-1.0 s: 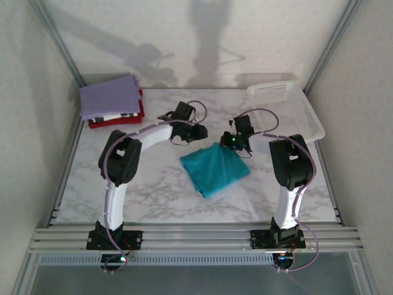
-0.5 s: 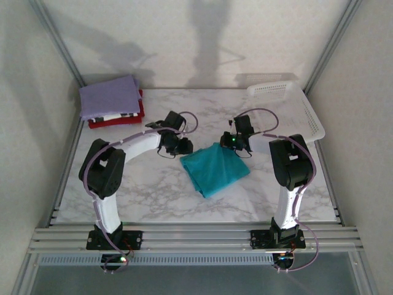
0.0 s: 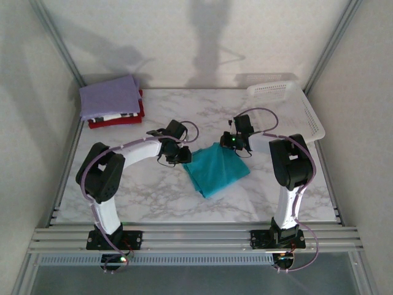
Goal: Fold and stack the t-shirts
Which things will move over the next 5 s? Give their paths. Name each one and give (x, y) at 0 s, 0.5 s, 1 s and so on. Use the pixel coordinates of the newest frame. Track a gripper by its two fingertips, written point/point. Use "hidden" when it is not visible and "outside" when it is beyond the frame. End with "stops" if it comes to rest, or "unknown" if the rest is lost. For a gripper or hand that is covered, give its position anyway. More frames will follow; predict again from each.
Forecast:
folded teal t-shirt: (215, 168) (213, 167) (208, 163) (201, 158) (200, 157) (200, 157) (200, 157) (200, 157) (201, 158) (184, 132) (173, 117)
robot's left gripper: (186, 161)/(189, 161) (187, 152)/(187, 152) (183, 145)/(183, 145) (179, 138)/(179, 138) (177, 131)/(187, 129) (173, 137)/(185, 135) (176, 147)/(188, 147) (182, 151)/(190, 151) (186, 151)/(186, 151) (172, 120)/(172, 120) (163, 102)/(163, 102)
robot's right gripper: (222, 143)/(222, 143) (221, 142)/(222, 143) (221, 142)/(222, 143) (221, 143)/(222, 143) (226, 143)/(233, 145) (222, 144)/(223, 144) (219, 152)/(221, 152) (219, 151)/(220, 152) (217, 145)/(225, 148) (223, 139)/(232, 142) (227, 141)/(237, 144)

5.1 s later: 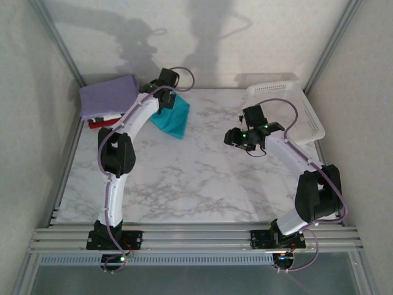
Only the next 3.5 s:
folded teal t-shirt: (171, 115) (141, 98) (134, 89) (127, 85) (119, 86) (114, 89) (113, 91) (112, 93)
robot's left gripper: (162, 99)/(162, 99) (137, 84)/(137, 84) (133, 75)/(134, 75) (115, 74)/(116, 74) (106, 76)/(106, 76) (97, 81)/(97, 81) (87, 94)/(100, 92) (93, 94)/(115, 88)
robot's right gripper: (227, 141)/(237, 144) (228, 144)/(239, 147) (229, 145)/(239, 148) (230, 144)/(240, 147) (228, 144)/(239, 147) (226, 146)/(236, 149) (225, 145)/(235, 148) (231, 137)/(252, 141)

